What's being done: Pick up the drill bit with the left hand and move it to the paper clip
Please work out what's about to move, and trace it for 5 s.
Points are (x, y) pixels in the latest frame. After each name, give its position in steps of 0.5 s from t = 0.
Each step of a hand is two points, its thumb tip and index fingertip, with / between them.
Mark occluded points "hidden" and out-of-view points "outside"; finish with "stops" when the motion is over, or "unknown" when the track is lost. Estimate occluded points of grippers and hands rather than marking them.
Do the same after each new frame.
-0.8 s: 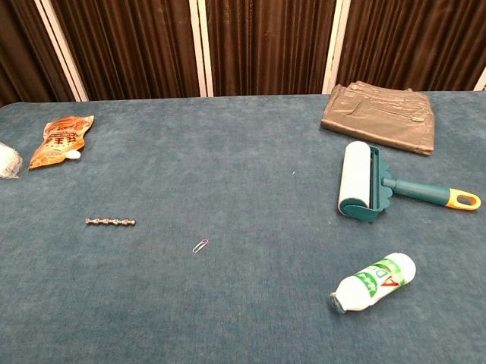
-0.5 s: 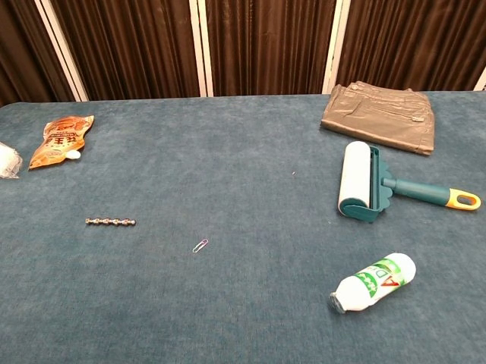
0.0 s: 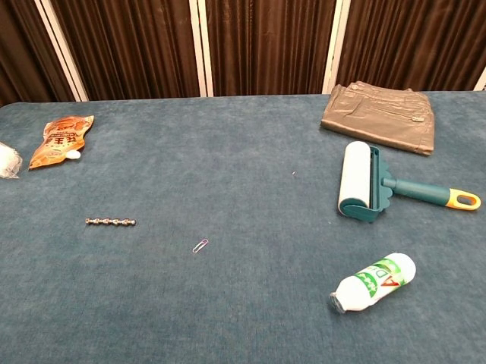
silver metal drill bit: (111, 221) (111, 221) (111, 221) (111, 221) (111, 221) (112, 221) (114, 218) (118, 205) (133, 192) (160, 196) (177, 211)
left robot hand: outside outside (106, 220)/(116, 204) (121, 223)/(128, 210) (126, 227)/(132, 216) (129, 229)/(133, 220) (133, 227)/(135, 220) (136, 213)/(138, 206) (149, 196)/(151, 189) (170, 192)/(172, 185) (183, 203)/(184, 196)

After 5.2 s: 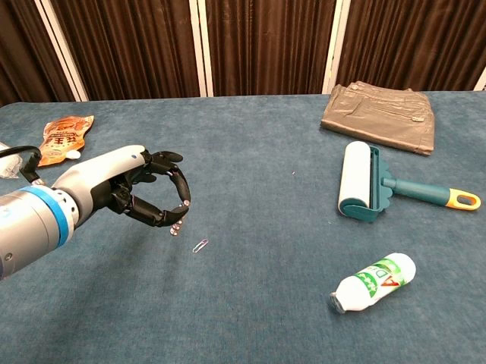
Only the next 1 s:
silver metal drill bit: (180, 218) (190, 223) (199, 225)
left robot hand: (185, 209)/(187, 202) (196, 213)/(197, 206) (205, 215)/(206, 209)

